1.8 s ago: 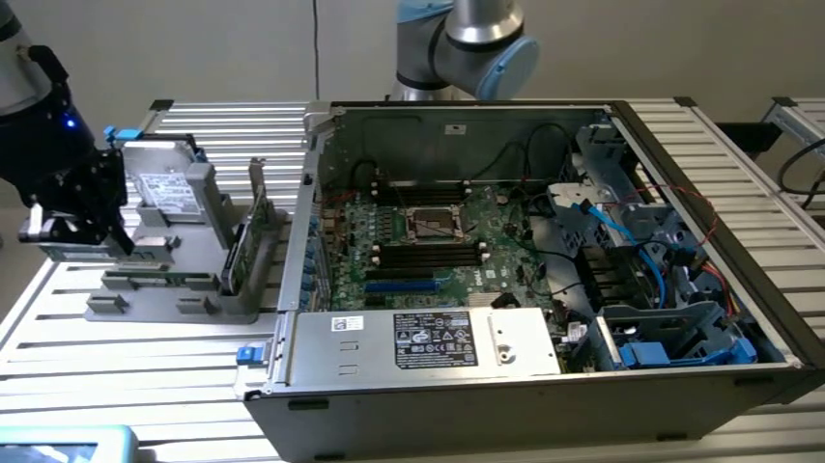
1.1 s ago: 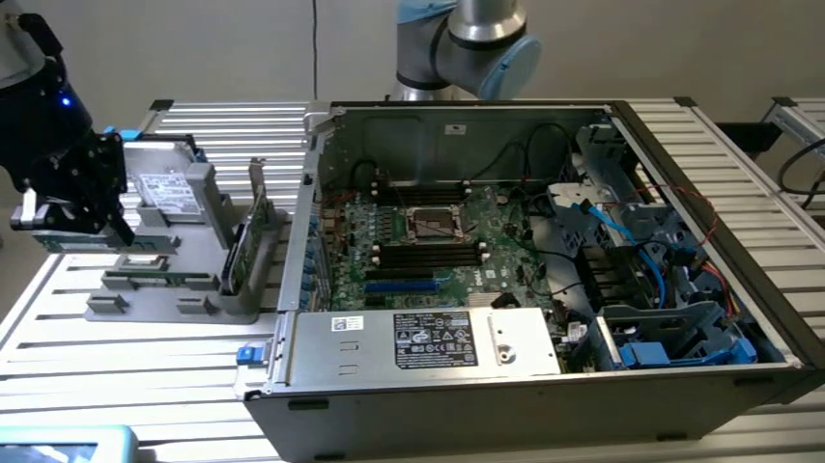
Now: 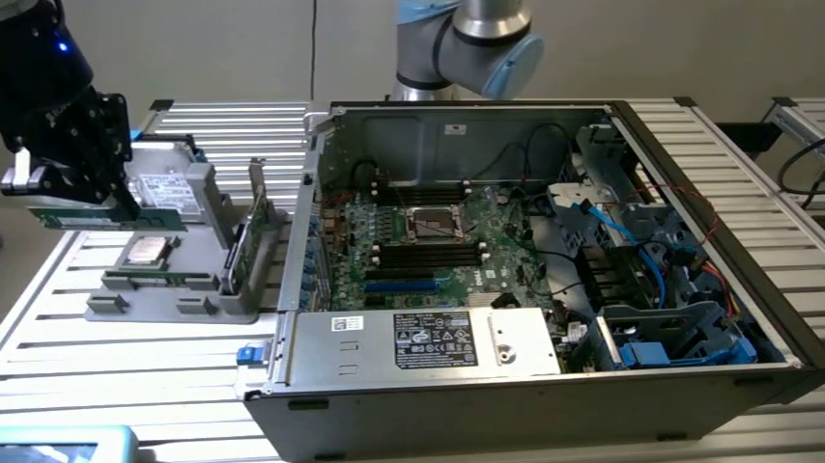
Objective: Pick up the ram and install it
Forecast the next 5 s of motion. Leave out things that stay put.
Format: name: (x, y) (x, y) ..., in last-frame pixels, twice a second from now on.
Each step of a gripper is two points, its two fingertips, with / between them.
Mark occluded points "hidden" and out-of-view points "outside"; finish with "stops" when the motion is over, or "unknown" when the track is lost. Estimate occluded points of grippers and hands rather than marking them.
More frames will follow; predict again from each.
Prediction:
green RAM stick: (107, 220) (114, 204) (130, 193) (152, 184) (179, 182) (206, 180) (232, 179) (260, 178) (287, 177) (313, 176) (338, 175)
gripper: (128, 215)/(127, 217) (134, 198)/(132, 200) (153, 187)/(152, 189) (176, 179)/(175, 181) (201, 175)/(200, 177) (229, 174)/(228, 176) (256, 173)/(255, 175) (283, 173)/(282, 175) (309, 172)/(309, 174) (336, 171)/(336, 173) (362, 171)/(362, 173)

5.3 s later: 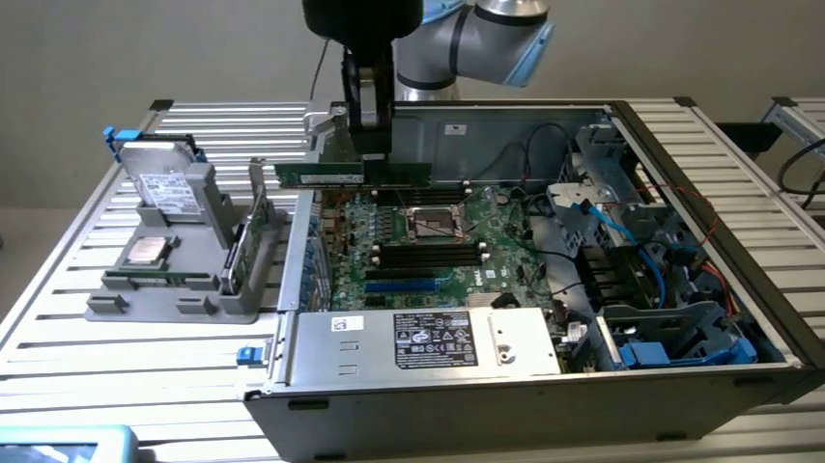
green RAM stick: (353, 175) (379, 176) (402, 177) (420, 175) (432, 168) (439, 164) (441, 161) (440, 156) stops
gripper: (378, 171)/(378, 173) (403, 171)/(404, 173) (428, 173)/(428, 175) (445, 170)/(445, 172) (455, 164)/(456, 165) (461, 158)/(461, 160) (462, 157)/(462, 158) (460, 150)/(460, 152) stops

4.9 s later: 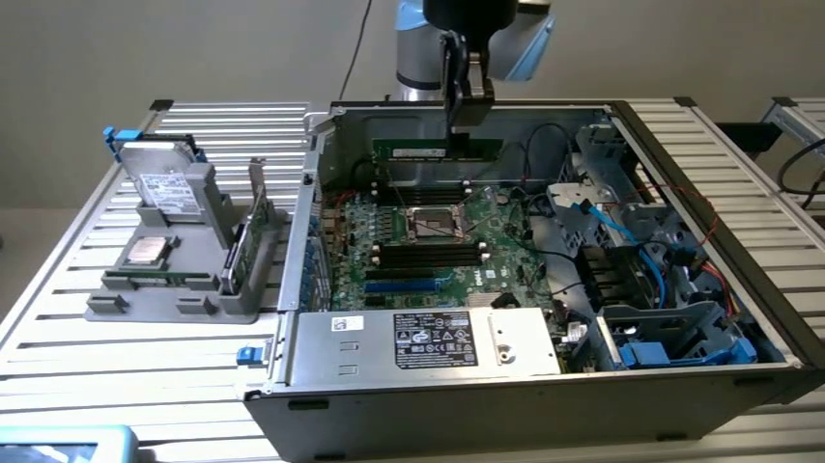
green RAM stick: (437, 150) (437, 155) (437, 159) (437, 162) (436, 166) (436, 169) (436, 171) (436, 174) (437, 178) stops
gripper: (456, 146)/(456, 148) (455, 151)/(456, 152) (456, 155)/(456, 156) (455, 158)/(455, 160) (454, 162)/(455, 163) (454, 165)/(454, 166) (454, 167)/(455, 168) (454, 171)/(454, 172) (454, 175)/(454, 177) stops

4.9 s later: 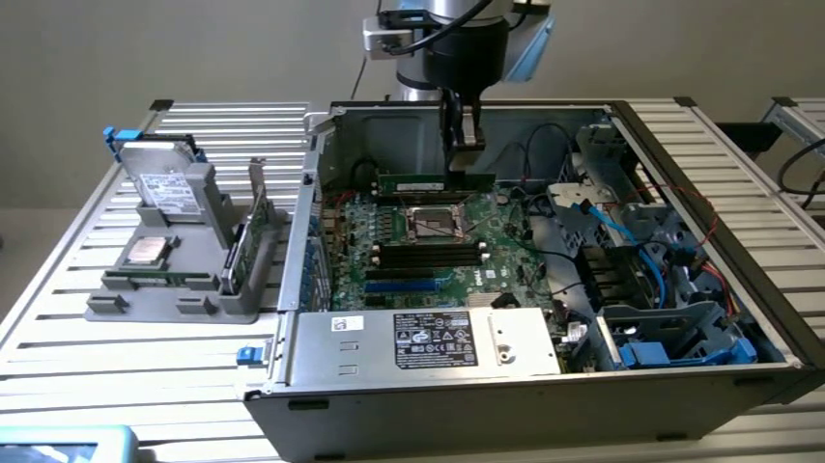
green RAM stick: (436, 184) (436, 185) (437, 188) (437, 190) (437, 192) (438, 195) (439, 198) (439, 200) (439, 202) stops
gripper: (454, 181)/(454, 182) (454, 182)/(454, 183) (454, 183)/(454, 185) (454, 186)/(454, 187) (454, 190)/(454, 191) (454, 192)/(454, 193) (455, 193)/(456, 195) (456, 197)/(456, 198) (455, 200)/(455, 202) stops

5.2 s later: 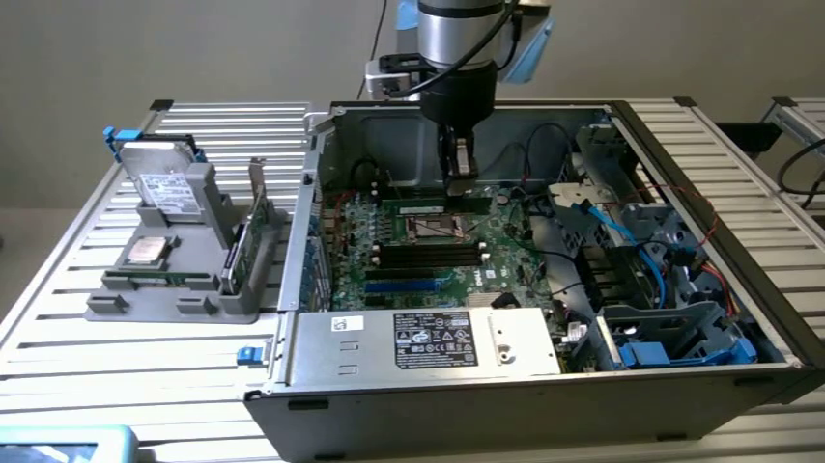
green RAM stick: (437, 207) (436, 210) (435, 212) (434, 215) (434, 217) (434, 220) (433, 222) (433, 225) (433, 229) stops
gripper: (452, 204)/(453, 205) (452, 207)/(452, 208) (451, 209)/(452, 211) (451, 212)/(451, 214) (451, 215)/(451, 216) (450, 217)/(450, 218) (449, 219)/(449, 220) (449, 223)/(449, 224) (448, 226)/(448, 228) stops

